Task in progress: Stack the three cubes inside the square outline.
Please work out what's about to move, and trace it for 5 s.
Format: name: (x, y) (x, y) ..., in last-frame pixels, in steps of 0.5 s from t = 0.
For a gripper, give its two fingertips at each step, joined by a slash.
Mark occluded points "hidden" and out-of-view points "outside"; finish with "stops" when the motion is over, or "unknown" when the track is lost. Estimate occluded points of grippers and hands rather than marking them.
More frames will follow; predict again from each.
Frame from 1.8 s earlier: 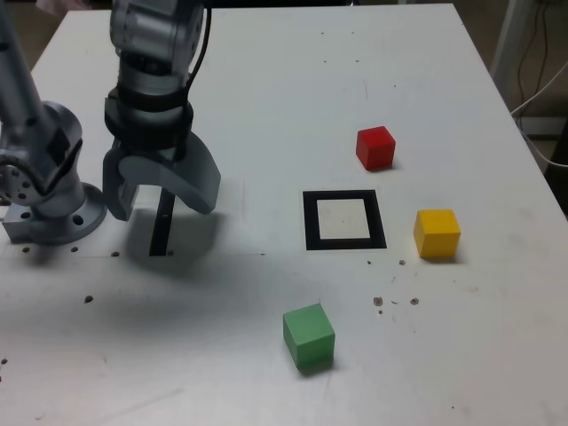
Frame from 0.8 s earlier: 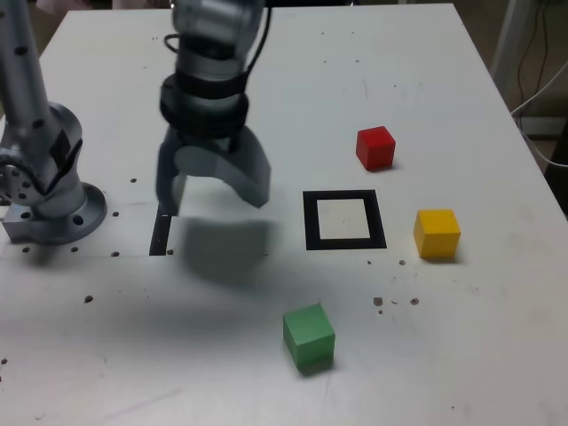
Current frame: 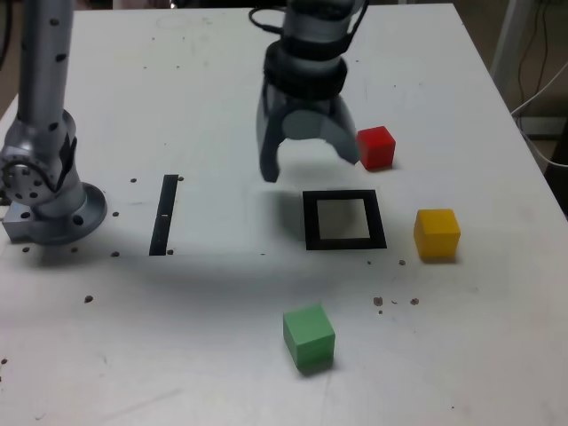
red cube: (375, 148) (375, 148) (375, 148) (375, 148) (375, 148) (368, 145) (339, 144) (323, 163) (336, 193) (337, 210) (335, 208)
gripper: (345, 178)/(272, 170) (384, 150)/(317, 148) (404, 147)/(341, 148) (397, 161)/(355, 161) (377, 160)/(359, 161) (376, 160)/(358, 160) (344, 148)/(324, 148) (329, 178)/(307, 175) (345, 209)/(322, 205) (346, 225)/(323, 221) (383, 226)/(320, 217)

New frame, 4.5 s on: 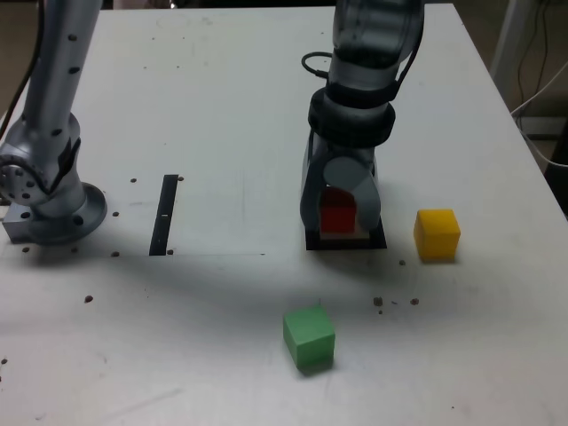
yellow cube: (437, 233) (437, 233) (437, 233) (437, 233) (437, 233) (437, 233) (437, 233) (437, 233) (418, 217) (388, 188) (360, 167)
gripper: (346, 225)/(323, 221) (383, 226)/(320, 217) (388, 220)/(313, 210) (382, 177)/(306, 173) (430, 179)/(348, 171) (481, 212)/(395, 202) (484, 246)/(406, 233) (440, 249)/(417, 245) (439, 249)/(415, 245) (428, 219)/(404, 216) (362, 179)/(337, 177)

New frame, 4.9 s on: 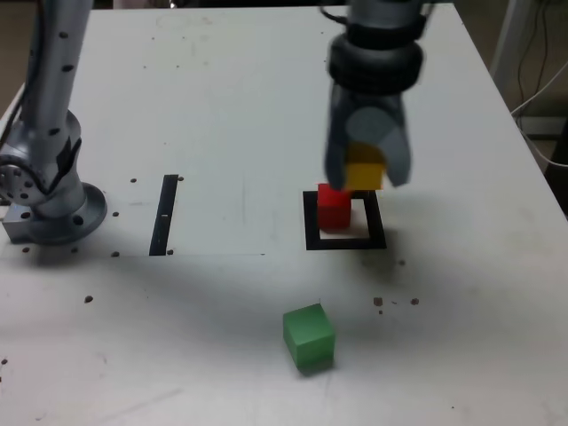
yellow cube: (363, 166) (349, 169) (336, 173) (337, 180) (338, 184) (338, 184) (338, 184) (338, 184) (338, 184) hidden hidden
gripper: (374, 183)/(349, 180) (347, 181)/(323, 178) (344, 189)/(320, 187) (375, 201)/(321, 193) (393, 202)/(315, 190) (387, 169)/(307, 161) (365, 194)/(277, 181) (364, 260)/(271, 236) (358, 322)/(267, 287) (376, 350)/(296, 294) (355, 346)/(289, 283)

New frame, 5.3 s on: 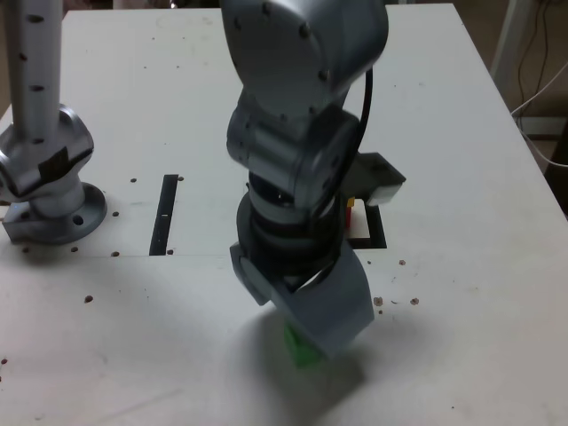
green cube: (309, 335) (308, 335) (301, 330) (295, 296) (292, 244) (298, 175) (326, 151) (338, 155) stops
gripper: (343, 356)/(282, 291) (331, 366)/(283, 310) (316, 335)/(294, 312) (315, 333)/(293, 310) (316, 270)/(289, 252) (311, 178)/(280, 171) (344, 154)/(314, 151) (348, 163)/(320, 160) (395, 167)/(317, 156) (391, 159)/(312, 147) (365, 121)/(282, 112)

